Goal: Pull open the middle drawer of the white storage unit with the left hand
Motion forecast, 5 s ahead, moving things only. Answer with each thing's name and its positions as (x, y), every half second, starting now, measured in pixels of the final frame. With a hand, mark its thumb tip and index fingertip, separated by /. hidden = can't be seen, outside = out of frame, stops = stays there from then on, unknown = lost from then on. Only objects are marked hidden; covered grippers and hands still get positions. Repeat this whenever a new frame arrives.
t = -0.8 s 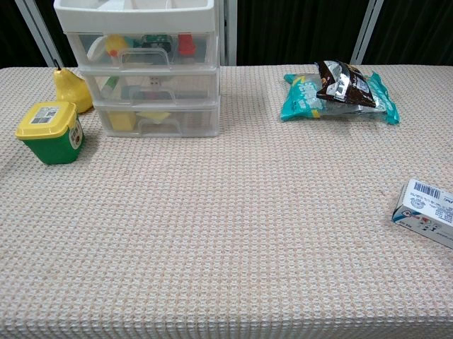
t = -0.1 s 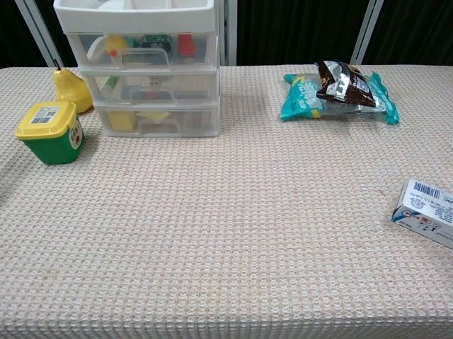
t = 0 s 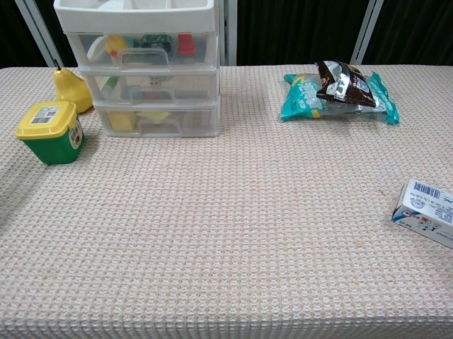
translucent middle drawer: (154, 84) (154, 84) (154, 84) (154, 84) (155, 83) (154, 84) (152, 88) (152, 89) (152, 89) (152, 91) (151, 99)
small white die: (154, 81) (154, 81) (154, 81) (154, 81) (156, 80) (155, 82) (154, 87) (154, 88) (154, 88) (153, 91) (151, 100)
left robot hand: outside (87, 118)/(110, 82) (158, 130)/(166, 101) (163, 119)/(166, 98) (168, 111)/(173, 96) (165, 110)/(173, 99) (155, 119)/(160, 103) (133, 117)/(144, 92) (125, 107)/(142, 80) (130, 110)/(148, 86) (132, 122)/(150, 107)

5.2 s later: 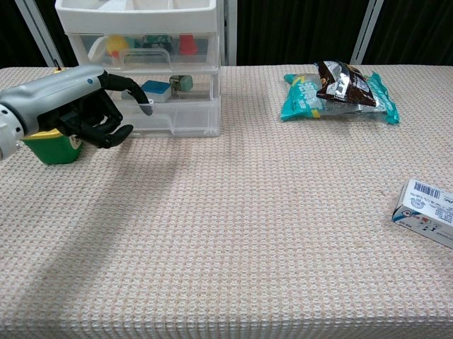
translucent middle drawer: (150, 104) (148, 112) stops
small white die: (149, 105) (148, 115) (149, 120) (149, 122) (149, 122) (149, 122) (148, 123) (146, 118) (148, 118) (168, 164) (198, 205)
left robot hand: (132, 127)/(150, 114) (129, 144)/(150, 130) (117, 145)/(149, 86) (126, 99)/(151, 66) (135, 116)/(160, 94) (143, 123)/(164, 106) (142, 128)/(159, 116) (140, 124)/(155, 113) (141, 124)/(156, 112) (156, 169)/(180, 154) (148, 187)/(187, 154)

